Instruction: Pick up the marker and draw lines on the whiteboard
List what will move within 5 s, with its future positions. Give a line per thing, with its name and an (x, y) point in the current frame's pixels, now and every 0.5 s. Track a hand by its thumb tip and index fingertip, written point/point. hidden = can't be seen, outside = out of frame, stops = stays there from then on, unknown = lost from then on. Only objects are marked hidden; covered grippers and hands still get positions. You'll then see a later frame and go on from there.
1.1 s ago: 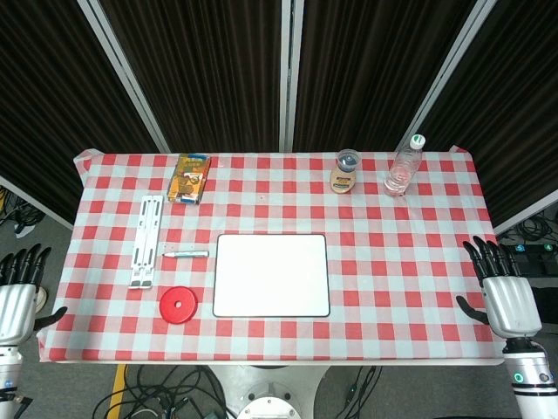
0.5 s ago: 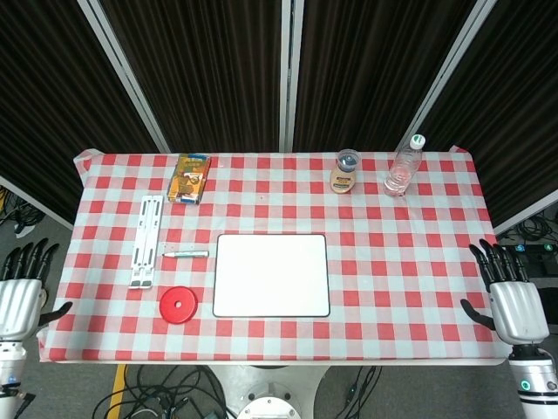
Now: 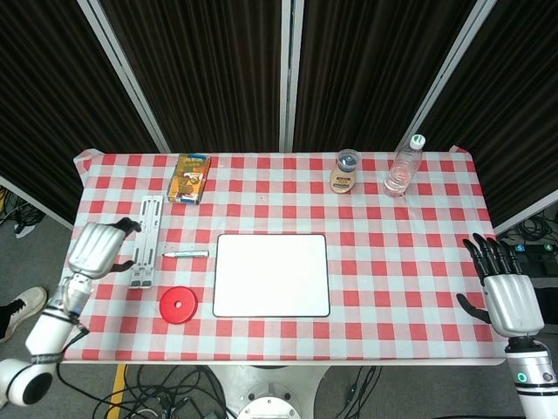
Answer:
white marker pen: (187, 254) (187, 254) (187, 254) (187, 254) (191, 252) (202, 244) (246, 250) (258, 258) (254, 261) (275, 265) (276, 265)
left robot hand: (133, 262)/(140, 230) (179, 259)/(187, 237) (193, 263)/(198, 248) (194, 263)/(198, 251) (198, 258)/(202, 247) (209, 247)/(211, 235) (254, 253)/(255, 242) (267, 260)/(269, 250) (263, 264)/(266, 254) (283, 269)/(287, 258) (285, 269)/(288, 259)
right robot hand: (458, 294)/(463, 239) (460, 296)/(467, 241) (465, 299)/(474, 244) (467, 301)/(475, 246) (468, 302)/(476, 247) (468, 303)/(477, 248) (468, 306)/(478, 251) (469, 307)/(479, 252) (469, 307)/(479, 252) (477, 309)/(488, 254) (477, 308)/(488, 252)

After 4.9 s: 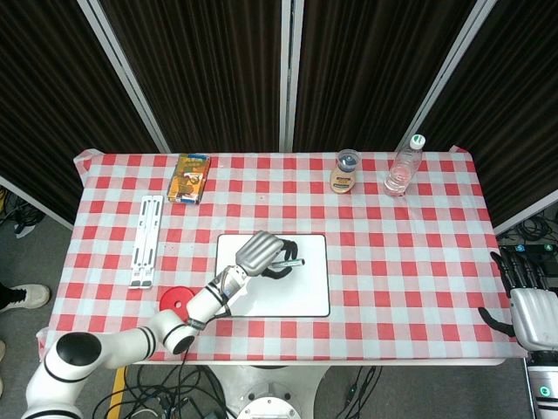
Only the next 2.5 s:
white marker pen: (282, 264) (253, 268) (262, 271) (277, 267) (236, 245) (191, 248)
left robot hand: (290, 268)/(294, 258) (262, 271)/(265, 261) (270, 275)/(274, 265) (285, 272)/(289, 262) (242, 250)/(248, 240) (197, 255)/(206, 244)
right robot hand: (479, 308)/(491, 252) (470, 307)/(479, 252) (474, 309)/(485, 254) (484, 310)/(497, 253) (475, 307)/(487, 251) (476, 308)/(488, 253)

